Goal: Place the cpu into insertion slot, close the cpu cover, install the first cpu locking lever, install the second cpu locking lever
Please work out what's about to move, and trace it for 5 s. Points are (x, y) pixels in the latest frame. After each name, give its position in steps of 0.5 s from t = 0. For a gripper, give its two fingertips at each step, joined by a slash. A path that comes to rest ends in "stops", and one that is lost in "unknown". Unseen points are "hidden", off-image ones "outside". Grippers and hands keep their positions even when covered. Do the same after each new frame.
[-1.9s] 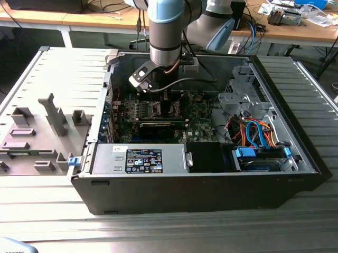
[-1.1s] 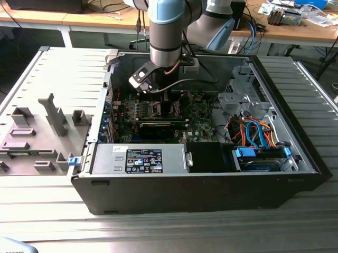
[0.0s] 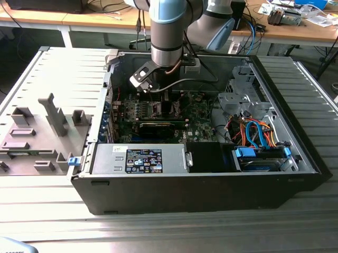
gripper: (166, 118)/(165, 106) (167, 117)/(166, 106) (167, 116)/(166, 105) (167, 116)/(166, 104) (167, 115)/(166, 106) (167, 115)/(166, 106) (167, 113)/(166, 105) stops

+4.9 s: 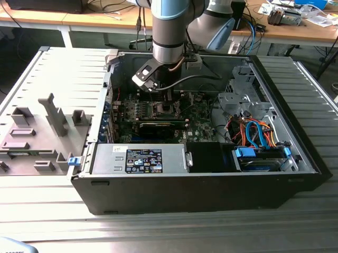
gripper: (167, 110)/(166, 110) (168, 106)/(168, 106) (169, 106)/(169, 106) (169, 104)/(169, 104) (169, 102)/(169, 102) (169, 101)/(169, 101) (170, 100)/(169, 99) (170, 99)/(170, 99) stops

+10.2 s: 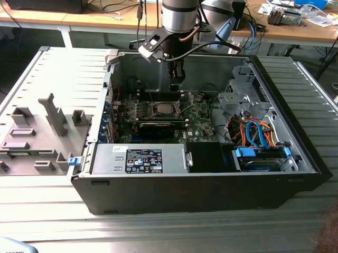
gripper: (173, 92)/(173, 92) (174, 92)/(174, 92) (175, 92)/(175, 92) (176, 92)/(176, 92) (177, 92)/(177, 92) (178, 92)/(178, 92) (179, 92)/(179, 92) (180, 92)/(180, 92) (181, 92)/(181, 92) stops

